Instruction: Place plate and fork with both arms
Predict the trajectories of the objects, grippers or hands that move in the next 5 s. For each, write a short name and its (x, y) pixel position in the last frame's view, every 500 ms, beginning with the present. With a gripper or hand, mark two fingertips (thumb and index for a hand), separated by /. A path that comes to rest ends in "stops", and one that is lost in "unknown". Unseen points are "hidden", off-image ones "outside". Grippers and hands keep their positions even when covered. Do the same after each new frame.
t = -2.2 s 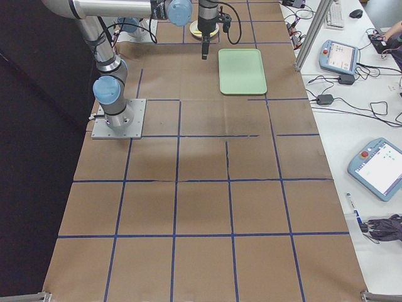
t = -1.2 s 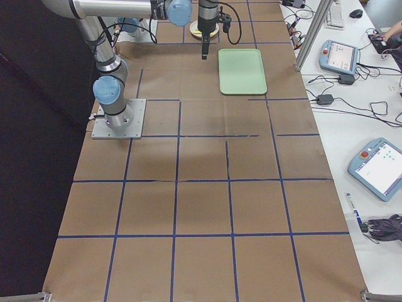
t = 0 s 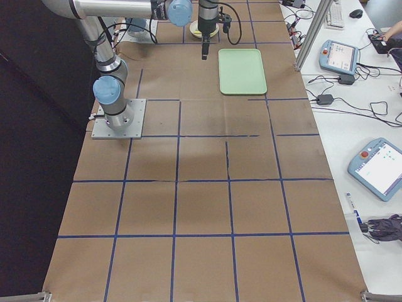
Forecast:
white round plate: (204, 29) (204, 29) (204, 29) (204, 29) (204, 29) (204, 29) (204, 29) (205, 28) (215, 31) (226, 35) (236, 47)
yellow plastic fork: (204, 32) (204, 32) (204, 32) (204, 32) (204, 32) (204, 32) (204, 32) (205, 31) (215, 35) (226, 40) (236, 52)
pale green spoon: hidden hidden hidden hidden hidden hidden hidden hidden hidden (231, 36) (237, 47)
robot's left gripper: outside outside/(205, 2) (205, 6)/(206, 10) (204, 12)/(205, 15) (202, 17)/(203, 20) (202, 20)/(203, 21) (203, 21)/(203, 21) (204, 18)/(204, 18) (210, 21)/(210, 22) (221, 25)/(222, 25) (233, 37)/(234, 37)

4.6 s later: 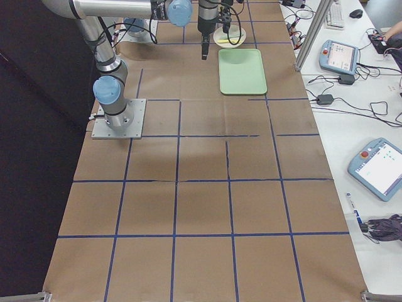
white round plate: (229, 36) (238, 51) (243, 60) (245, 64) stops
yellow plastic fork: (229, 41) (238, 56) (243, 65) (244, 69) stops
pale green spoon: (231, 36) (240, 51) (245, 60) (246, 64) stops
human hand: (384, 40)/(382, 39) (384, 40)/(382, 39) (384, 40)/(382, 39) (384, 40)/(382, 39) (384, 40)/(382, 39) (384, 40)/(382, 39) (384, 40)/(382, 39) (382, 35)/(378, 33) (376, 26)/(372, 24) (371, 20)/(367, 17) (366, 13)/(362, 10)
robot's left gripper: (225, 27)/(225, 27) (236, 42)/(236, 42) (241, 52)/(242, 52) (241, 55)/(241, 55) (241, 55)/(241, 55) (240, 55)/(240, 55) (239, 54)/(240, 56) (238, 39)/(240, 44) (225, 6)/(225, 14) outside outside
robot's right gripper: (205, 47)/(204, 59) (205, 47)/(204, 59) (205, 47)/(204, 59) (205, 47)/(204, 59) (205, 47)/(204, 59) (205, 47)/(204, 59) (205, 47)/(204, 59) (205, 47)/(204, 59) (205, 46)/(204, 58) (208, 46)/(207, 58) (217, 44)/(217, 56)

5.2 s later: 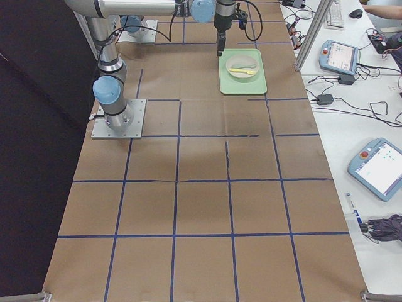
human hand: (364, 11)/(360, 7) (376, 16)/(371, 12) (387, 21)/(383, 17) (393, 24)/(389, 20) stops
robot's right gripper: (219, 43)/(219, 56) (228, 42)/(228, 54) (237, 40)/(237, 51) (241, 50)/(240, 59) (242, 59)/(242, 66) (241, 64)/(240, 69) (240, 66)/(240, 71) stops

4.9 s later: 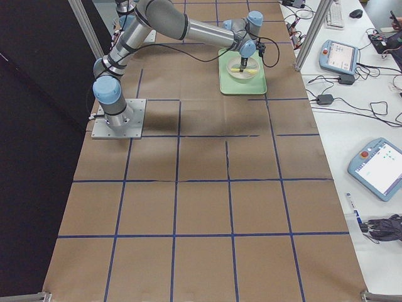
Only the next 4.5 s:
yellow plastic fork: (244, 70) (244, 64) (243, 67) (243, 78) (242, 88) stops
robot's right gripper: (241, 70)/(241, 71) (242, 63)/(242, 65) (241, 62)/(241, 64) (239, 78)/(239, 80) (239, 87)/(239, 89) (239, 88)/(239, 90) (242, 82)/(242, 89) (237, 64)/(238, 76) (220, 48)/(220, 60) (207, 44)/(207, 57)

